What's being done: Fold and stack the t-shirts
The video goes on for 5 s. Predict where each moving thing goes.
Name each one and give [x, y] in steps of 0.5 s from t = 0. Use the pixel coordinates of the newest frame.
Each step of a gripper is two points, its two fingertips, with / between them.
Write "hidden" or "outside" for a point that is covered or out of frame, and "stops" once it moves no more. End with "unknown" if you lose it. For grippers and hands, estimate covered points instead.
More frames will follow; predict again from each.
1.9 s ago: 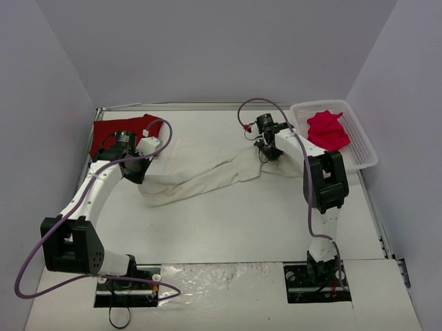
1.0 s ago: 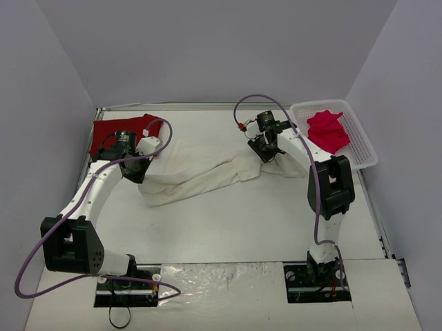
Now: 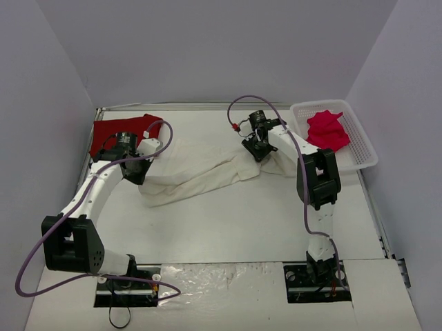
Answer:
white t-shirt: [211, 170] [211, 170] [212, 169] [219, 168] [224, 179] [224, 189] stops
robot's left gripper: [141, 181]/[141, 181] [142, 182]/[142, 182] [142, 182]/[142, 182] [134, 161]/[135, 161] [125, 170]/[125, 170] [130, 188]/[130, 188] [135, 188]/[135, 189] stops
robot's right gripper: [258, 160]/[261, 158] [259, 162]/[259, 162] [262, 160]/[262, 160] [285, 127]/[285, 127] [302, 150]/[302, 150] [294, 180]/[298, 175] [296, 203]/[300, 197] [291, 220]/[293, 214] [283, 220]/[285, 215] [283, 218]/[283, 218] [282, 202]/[282, 202]

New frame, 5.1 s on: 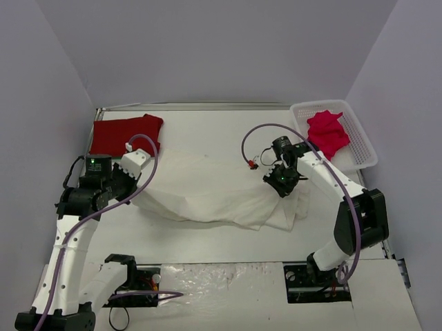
white t-shirt: [222, 191] [222, 192] [222, 192] [222, 192] [222, 192] [220, 185] [226, 182] [232, 179] [237, 178] [227, 193] [225, 115]
robot's left gripper: [134, 188]/[134, 188] [134, 188]/[134, 188] [134, 188]/[134, 188] [134, 188]/[134, 188] [134, 188]/[134, 188] [137, 186]/[137, 186] [139, 120]/[139, 120] [103, 124]/[103, 124] [98, 138]/[99, 138] [137, 126]/[137, 126] [120, 76]/[120, 76]
robot's right gripper: [281, 196]/[281, 196] [280, 196]/[280, 196] [275, 206]/[277, 203] [273, 207]/[276, 202] [273, 205]/[273, 205] [277, 178]/[277, 178] [288, 106]/[288, 106] [348, 88]/[348, 88] [373, 109]/[373, 109] [319, 103]/[319, 103] [343, 49]/[343, 49]

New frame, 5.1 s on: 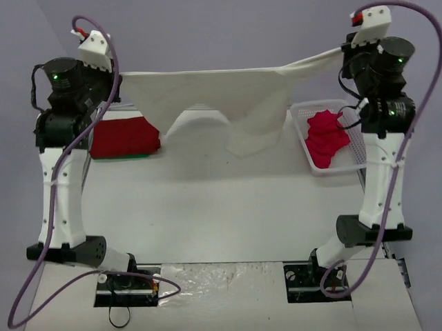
white t-shirt: [224, 102] [237, 134] [232, 165] [231, 172] [231, 172] [232, 172] [232, 169] [230, 167] stops
robot's left gripper: [117, 77]/[117, 77] [134, 166]/[137, 168] [142, 184]/[144, 187] [165, 174]/[165, 174] [169, 172]/[169, 172] [172, 168]/[172, 168] [173, 159]/[173, 159] [177, 146]/[177, 146] [176, 140]/[176, 140] [167, 134]/[167, 134] [146, 171]/[152, 176]
robot's right gripper: [348, 48]/[348, 48] [338, 150]/[340, 150] [326, 146]/[333, 143] [280, 157]/[280, 157] [268, 150]/[268, 150] [274, 145]/[274, 145] [280, 145]/[280, 145] [282, 146]/[282, 146] [277, 147]/[277, 147] [275, 131]/[276, 131] [286, 180]/[294, 174]

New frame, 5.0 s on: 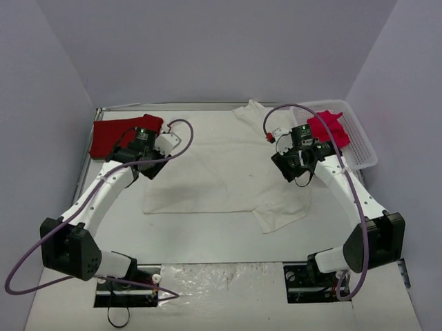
robot's left gripper: [147, 166]/[153, 170] [145, 193]/[151, 203] [147, 202]/[152, 213] [148, 204]/[152, 215] [151, 205]/[151, 205] [151, 203]/[151, 203] [141, 188]/[141, 188] [139, 190]/[139, 190] [141, 191]/[141, 191] stops
robot's right gripper: [286, 176]/[293, 170] [291, 179]/[299, 174] [293, 179]/[302, 175] [294, 179]/[304, 175] [295, 179]/[304, 175] [289, 193]/[297, 186] [295, 221]/[300, 211] [287, 227]/[289, 218] [277, 231]/[279, 223] [278, 224]/[278, 224] [278, 220]/[278, 220]

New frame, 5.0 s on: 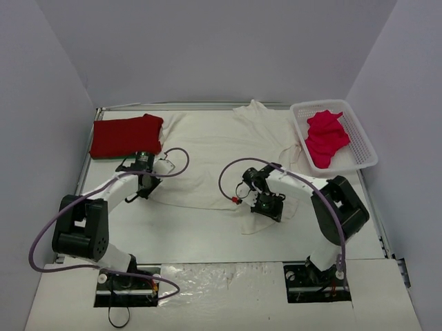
robot's left gripper: [143, 193]/[143, 193] [141, 194]/[141, 194] [138, 206]/[138, 206] [136, 206]/[136, 206] [135, 186]/[135, 186] [140, 178]/[140, 178] [144, 173]/[144, 173] [140, 160]/[147, 167] [131, 171]/[140, 181] [130, 191]/[137, 201] [132, 190]/[139, 199]
robot's right gripper: [278, 221]/[278, 221] [292, 208]/[292, 208] [296, 215]/[296, 215] [295, 205]/[295, 205] [290, 181]/[290, 181] [288, 168]/[288, 168] [284, 167]/[284, 167] [281, 168]/[286, 162] [289, 182]/[295, 175] [294, 202]/[300, 195] [293, 203]/[299, 196]

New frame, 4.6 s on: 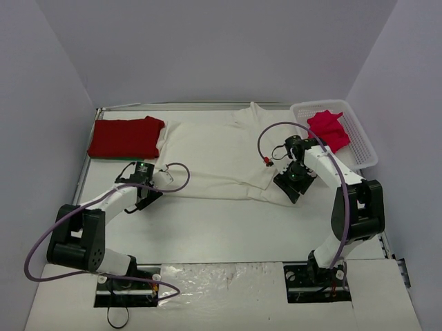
white t-shirt: [227, 159] [227, 159] [227, 159] [227, 160] [229, 160] [231, 162] [231, 162] [231, 162] [230, 165] [229, 174] [229, 181]
robot's left gripper: [130, 192]/[137, 202] [137, 195]/[138, 197] [138, 195]/[138, 195] [138, 195]/[138, 195] [135, 194]/[135, 194] [132, 192]/[136, 197] [138, 194]/[145, 203] [146, 192]/[147, 193] [144, 195]/[144, 195] [134, 203]/[134, 203] [134, 214]/[135, 216]
robot's right gripper: [294, 202]/[300, 195] [293, 203]/[299, 197] [294, 207]/[300, 201] [297, 207]/[297, 206] [307, 204]/[307, 204] [310, 204]/[310, 204] [308, 207]/[308, 207] [307, 207]/[307, 207] [307, 205]/[307, 205] [312, 207]/[312, 207] [315, 216]/[315, 216]

